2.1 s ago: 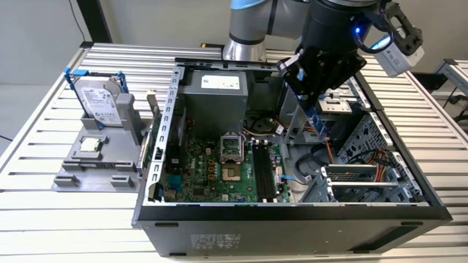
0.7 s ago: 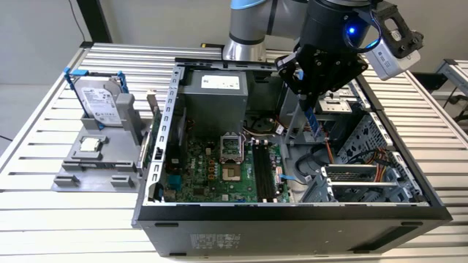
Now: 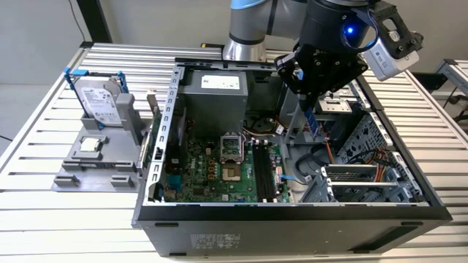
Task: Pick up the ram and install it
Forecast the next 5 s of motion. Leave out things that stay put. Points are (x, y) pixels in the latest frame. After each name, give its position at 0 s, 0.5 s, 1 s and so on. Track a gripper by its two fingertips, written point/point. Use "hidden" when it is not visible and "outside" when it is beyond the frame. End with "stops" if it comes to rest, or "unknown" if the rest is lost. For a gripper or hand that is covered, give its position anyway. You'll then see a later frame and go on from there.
RAM stick: (306, 107) (304, 107) (302, 107) (301, 107) (301, 109) (301, 110) (301, 112) (301, 113) (301, 115) stops
gripper: (306, 107)/(306, 107) (305, 107)/(305, 107) (301, 107)/(301, 107) (300, 107)/(300, 107) (300, 109)/(300, 109) (299, 110)/(299, 110) (300, 112)/(300, 112) (300, 114)/(300, 114) (300, 115)/(300, 115) stops

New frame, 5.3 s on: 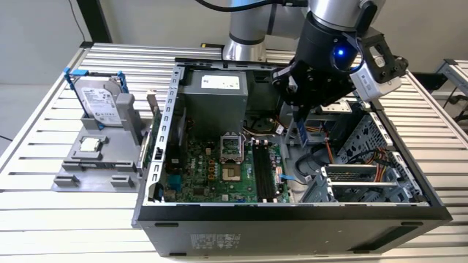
RAM stick: (299, 118) (298, 119) (298, 120) (298, 120) (298, 121) (297, 123) (295, 126) (293, 130) (290, 133) (287, 136) (285, 140)
gripper: (299, 118)/(299, 118) (298, 119)/(298, 119) (298, 119)/(298, 119) (298, 119)/(298, 119) (298, 120)/(298, 120) (297, 122)/(297, 122) (295, 125)/(295, 125) (293, 128)/(293, 128) (288, 131)/(288, 131) (285, 135)/(285, 135) (284, 138)/(284, 138)

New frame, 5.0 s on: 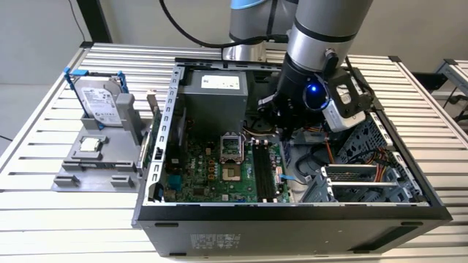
RAM stick: (285, 140) (284, 141) (283, 145) (282, 150) (281, 154) (280, 157) (278, 160) (277, 163) (277, 165) stops
gripper: (284, 138)/(284, 138) (283, 140)/(283, 140) (283, 142)/(283, 142) (282, 146)/(282, 146) (280, 153)/(280, 153) (279, 156)/(279, 156) (276, 159)/(276, 159) (276, 162)/(276, 162) (275, 163)/(275, 163) stops

